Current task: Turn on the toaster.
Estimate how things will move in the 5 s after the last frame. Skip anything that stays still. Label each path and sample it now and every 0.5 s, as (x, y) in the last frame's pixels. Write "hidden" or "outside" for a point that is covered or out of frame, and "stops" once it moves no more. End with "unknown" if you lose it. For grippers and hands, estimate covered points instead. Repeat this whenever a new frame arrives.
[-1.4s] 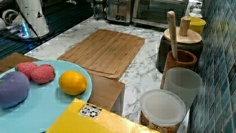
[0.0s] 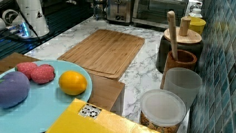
toaster lever: (118, 3) (118, 3) (118, 3) (118, 3) (118, 3) (118, 3) (118, 5) (118, 7) (118, 10) (118, 11) (118, 12)

